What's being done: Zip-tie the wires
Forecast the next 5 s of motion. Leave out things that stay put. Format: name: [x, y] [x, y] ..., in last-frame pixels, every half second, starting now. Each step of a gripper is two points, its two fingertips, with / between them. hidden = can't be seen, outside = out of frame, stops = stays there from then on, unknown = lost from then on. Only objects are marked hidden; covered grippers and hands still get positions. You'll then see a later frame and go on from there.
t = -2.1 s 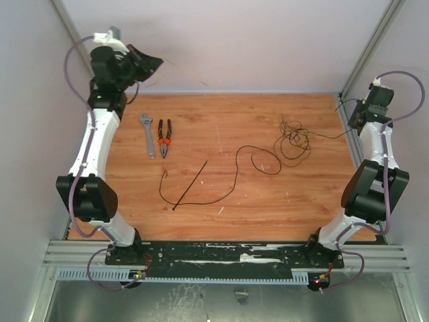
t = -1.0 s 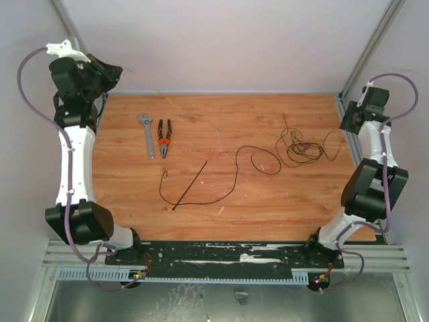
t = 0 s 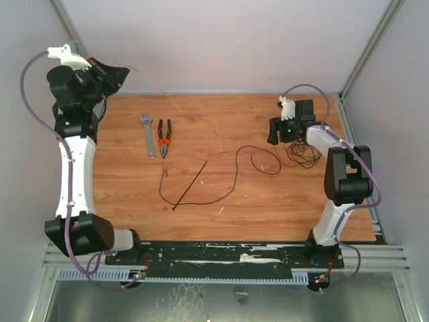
thin yellow wire: [178, 109] [181, 99] [196, 108] [213, 117] [231, 126] [245, 143] [275, 128] [285, 140] [288, 143] stops
tangled dark wire bundle: [300, 150] [302, 151] [299, 142] [293, 134] [288, 126] [287, 139] [306, 128] [291, 143] stops
left gripper: [129, 68]/[128, 71] [129, 68]/[127, 70] [140, 88]/[139, 90] [153, 111]/[152, 113] [166, 134]/[165, 136] [193, 131]/[192, 134] [233, 103]/[233, 106] [265, 107]/[263, 109] [287, 120]/[285, 122] [296, 119]/[293, 121] [297, 119]/[296, 121]
right gripper: [268, 142]/[282, 142] [281, 138]/[284, 139] [297, 116]/[299, 118] [310, 97]/[312, 99] [323, 79]/[326, 81] [316, 88]/[318, 89] [312, 78]/[314, 80] [301, 100]/[306, 110] [296, 100]/[303, 109] [293, 101]/[301, 109] [292, 100]/[300, 109]

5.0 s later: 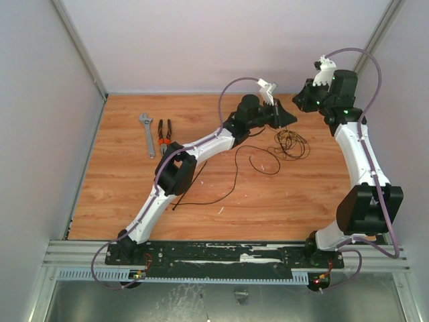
thin yellow wire: [288, 142] [283, 111] [268, 91] [256, 74] [237, 51] [187, 44] [194, 65] [192, 83] [189, 101] [177, 100] [174, 118]
tangled dark wire bundle: [291, 144] [288, 132] [270, 115] [272, 110] [275, 109] [289, 134] stops
left gripper: [297, 119]/[296, 121] [288, 87]/[288, 89] [277, 69]/[277, 71] [261, 46]/[261, 48] [231, 13]/[231, 16] [191, 11]/[192, 14] [198, 50]/[199, 52] [197, 64]/[198, 66] [195, 77]/[195, 80] [174, 69]/[175, 72] [157, 74]/[166, 80]
right gripper: [292, 100]/[300, 109] [306, 105]/[320, 116] [275, 117]/[295, 126] [272, 114]/[286, 120] [286, 109]/[289, 114] [308, 112]/[314, 117] [276, 103]/[296, 90] [242, 107]/[256, 93] [208, 112]/[214, 98] [208, 98]/[210, 95] [221, 100]/[223, 98]

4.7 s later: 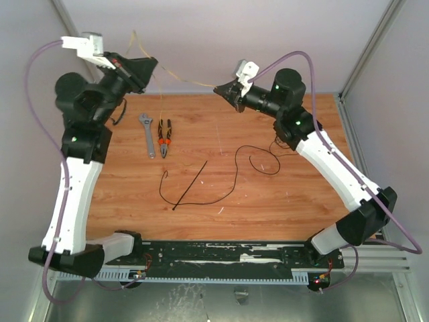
thin yellow wire: [166, 94] [180, 137] [208, 159] [224, 166] [231, 174] [231, 178] stops
left gripper: [156, 60]/[158, 62] [158, 86]/[173, 94] [136, 107]/[170, 113] [141, 134]/[166, 146] [137, 134]/[161, 144] [172, 130]/[185, 149] [190, 136]/[197, 160] [195, 149]/[200, 176] [192, 188]/[193, 211] [196, 193]/[196, 208] [193, 201]/[193, 208]
right gripper: [214, 91]/[215, 89] [227, 107]/[229, 105] [275, 119]/[276, 117] [296, 133]/[298, 131] [298, 160]/[305, 163] [295, 154]/[305, 158] [293, 152]/[304, 156] stops

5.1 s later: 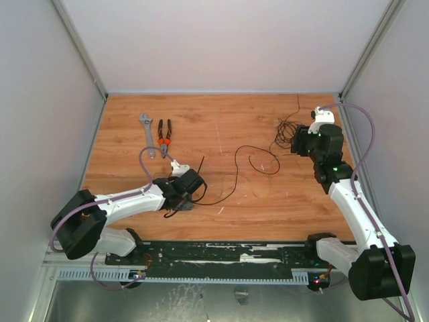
thin yellow wire: [231, 179] [233, 182] [233, 185] stops
tangled dark wire bundle: [288, 134] [288, 134] [288, 134] [288, 134] [288, 134] [288, 134] [288, 134] [289, 134] [289, 134] [291, 133] [302, 120]
black zip tie: [194, 183] [208, 199] [198, 221] [197, 214] [211, 158] [198, 107] [193, 116] [192, 119] stops
left gripper: [192, 204]/[192, 208] [197, 221]/[196, 225] [181, 236]/[179, 240] [181, 227]/[178, 231] [204, 181]/[202, 184] [198, 130]/[197, 133] [187, 110]/[196, 130] [173, 83]/[189, 107] [165, 77]/[186, 100] [163, 78]/[186, 101] [168, 75]/[192, 98]
right gripper: [291, 152]/[302, 155] [292, 151]/[304, 155] [291, 152]/[303, 156] [291, 153]/[302, 157] [291, 152]/[303, 156] [292, 152]/[304, 156] [292, 145]/[304, 148] [300, 128]/[311, 132] [300, 128]/[310, 132] [304, 130]/[307, 132] [317, 97]/[319, 99]

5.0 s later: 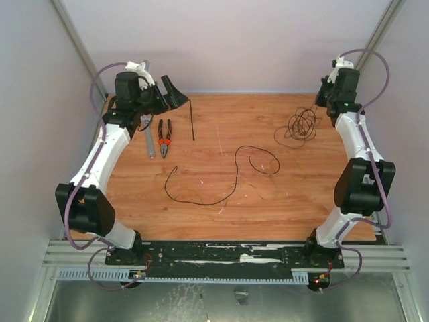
tangled dark wire bundle: [301, 125] [313, 70] [288, 96] [297, 79] [284, 94] [285, 94] [285, 94] [284, 101] [282, 116] [282, 122] [282, 122]
left gripper: [164, 76]/[188, 99] [210, 64]/[231, 89] [247, 69]/[264, 92] [259, 74]/[278, 97] [262, 73]/[282, 94] [251, 79]/[268, 99] [239, 85]/[254, 104] [235, 90]/[249, 110] [240, 95]/[254, 115] [242, 105]/[254, 127] [258, 103]/[270, 124]
right gripper: [316, 103]/[318, 105] [325, 32]/[326, 35] [313, 30]/[314, 32] [309, 28]/[310, 30] [305, 31]/[306, 33] [303, 35]/[304, 37] [301, 39]/[303, 41] [299, 48]/[301, 50] [297, 62]/[298, 64] [295, 68]/[296, 70] [295, 69]/[296, 71]

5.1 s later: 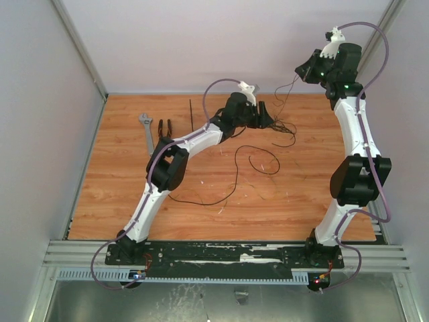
tangled dark wire bundle: [282, 122] [282, 123] [283, 121] [285, 119] [285, 118] [285, 118] [285, 117] [284, 117] [284, 117] [282, 119] [257, 112]
left gripper: [261, 101]/[273, 123] [263, 107]/[273, 127] [266, 106]/[277, 127] [271, 112]/[282, 132] [276, 113]/[287, 132] [275, 112]/[285, 130] [274, 111]/[284, 127] [275, 104]/[287, 118] [276, 118]/[279, 124] [267, 130]/[267, 133] [229, 109]/[229, 111]
right gripper: [295, 69]/[296, 71] [296, 68]/[297, 70] [296, 68]/[297, 70] [296, 66]/[298, 68] [296, 64]/[297, 66] [295, 65]/[297, 67] [294, 65]/[296, 67] [290, 68]/[291, 70] [293, 61]/[294, 63] [310, 53]/[312, 55] [337, 69]/[338, 71]

